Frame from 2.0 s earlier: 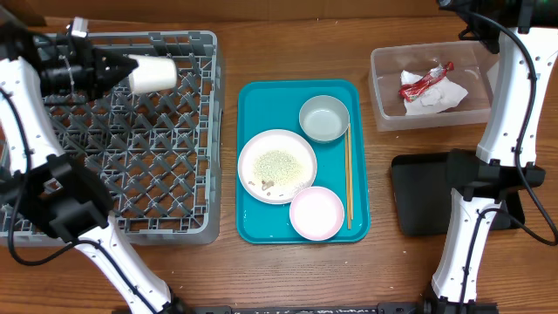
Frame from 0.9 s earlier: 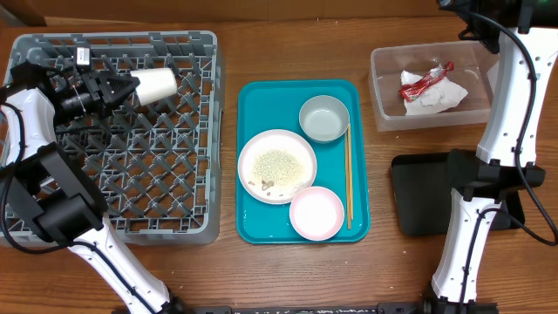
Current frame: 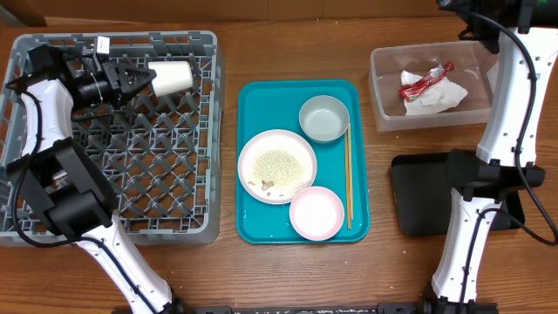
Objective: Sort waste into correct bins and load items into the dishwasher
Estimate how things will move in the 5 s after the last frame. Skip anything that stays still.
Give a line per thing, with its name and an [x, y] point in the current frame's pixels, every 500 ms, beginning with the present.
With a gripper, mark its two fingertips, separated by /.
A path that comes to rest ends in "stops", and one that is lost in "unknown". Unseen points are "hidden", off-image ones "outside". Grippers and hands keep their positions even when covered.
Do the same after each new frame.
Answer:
white cup: [171, 78] [163, 83] [155, 89] [148, 94] stops
grey bowl: [323, 119] [323, 119] [323, 119] [323, 119] [323, 119] [323, 119] [323, 119] [323, 118] [321, 117] [287, 110] [232, 99]
robot's left gripper: [155, 74]/[155, 74] [148, 77]/[148, 77] [133, 106]/[135, 103] [119, 112]/[132, 98] [126, 87]/[137, 78] [265, 67]/[278, 70] [341, 117]/[352, 127] [335, 124]/[346, 134] [332, 131]/[340, 137] [338, 126]/[339, 126] [281, 75]/[281, 75]

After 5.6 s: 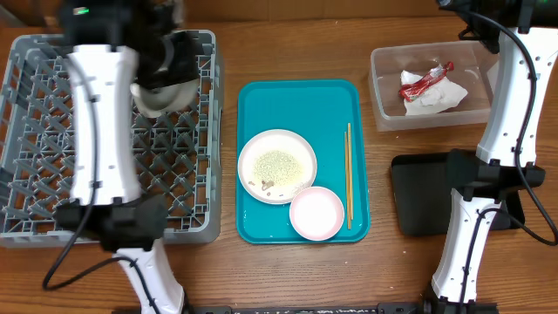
grey bowl: [167, 86] [150, 101] [138, 110] [142, 116] [143, 121] [135, 133] [128, 143] [129, 144] [129, 149] stops
robot's left gripper: [191, 77]/[192, 76] [158, 91]/[158, 91] [134, 103]/[134, 103] [138, 101]/[138, 101] [141, 114]/[141, 114] [133, 134]/[135, 127] [71, 151]/[90, 128] [105, 130]/[106, 130] [125, 143]/[125, 143] [94, 155]/[94, 155] [128, 79]/[133, 77]

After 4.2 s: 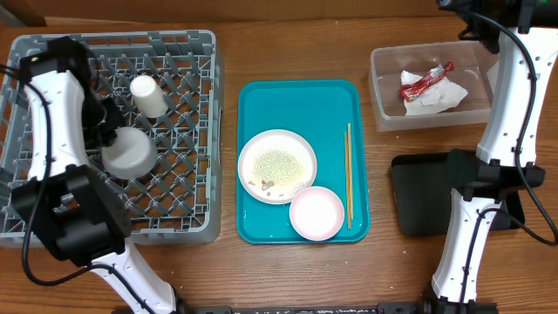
robot's left gripper: [110, 145]/[110, 145] [95, 144]/[96, 144] [169, 79]/[203, 71] [269, 107]/[283, 109] [308, 130]/[335, 146] [320, 170]/[340, 187] [332, 202]/[346, 226] [322, 207]/[332, 236] [325, 211]/[331, 232] [341, 208]/[341, 208] [351, 148]/[351, 149]

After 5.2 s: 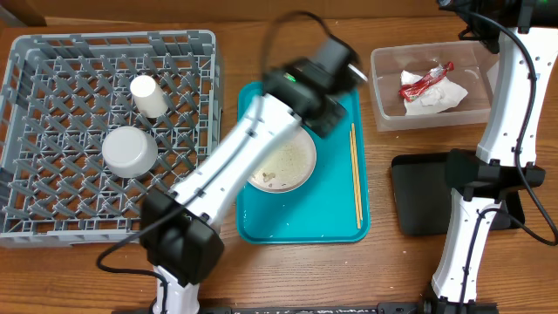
pink bowl: hidden [209, 76] [143, 55] [102, 49] [110, 68] [99, 71] [100, 87] [101, 100] [102, 103] [106, 107] [111, 112]
robot's left gripper: [322, 114]/[322, 114] [232, 72]/[232, 72] [135, 25]/[135, 25] [104, 39]/[104, 39] [103, 58]/[103, 57] [93, 68]/[93, 67] [85, 90]/[76, 71] [37, 98]/[42, 72] [76, 66]/[76, 66] [94, 97]/[94, 97] [107, 95]/[107, 95]

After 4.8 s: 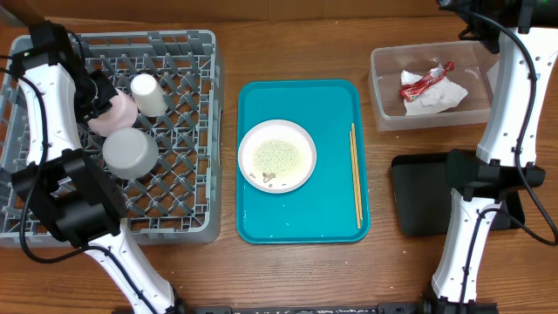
robot's left gripper: [110, 108]/[110, 108] [99, 65]/[119, 52] [251, 90]/[288, 92] [176, 83]/[220, 74] [114, 99]/[154, 74] [125, 100]/[163, 73] [145, 99]/[180, 73] [138, 104]/[177, 79] stops
robot's right gripper: [448, 3]/[484, 34] [447, 4]/[484, 34] [447, 4]/[484, 34] [447, 4]/[484, 34] [422, 0]/[454, 32] [350, 30]/[389, 45] [344, 53]/[377, 62] [322, 79]/[362, 84] [340, 136]/[383, 137] [325, 173]/[353, 172] [329, 173]/[356, 172]

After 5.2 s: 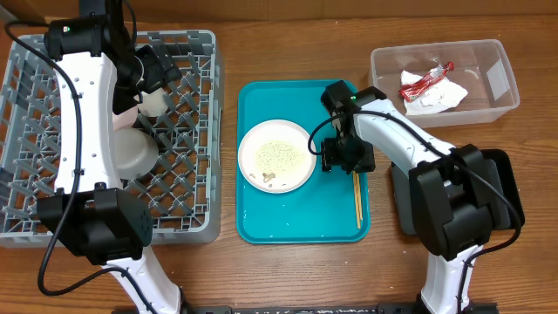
wooden chopstick: [355, 180] [350, 180] [346, 181] [328, 156] [282, 106] [223, 102] [207, 120] hidden hidden hidden hidden
robot's right gripper: [329, 172]/[357, 171] [330, 176]/[356, 174] [343, 174]/[343, 174] [340, 155]/[340, 155] [278, 89]/[278, 89] [222, 97]/[222, 97] [204, 115]/[205, 115] [193, 121]/[211, 123] [219, 122]/[247, 123] [323, 103]/[358, 104] [337, 148]/[354, 148]

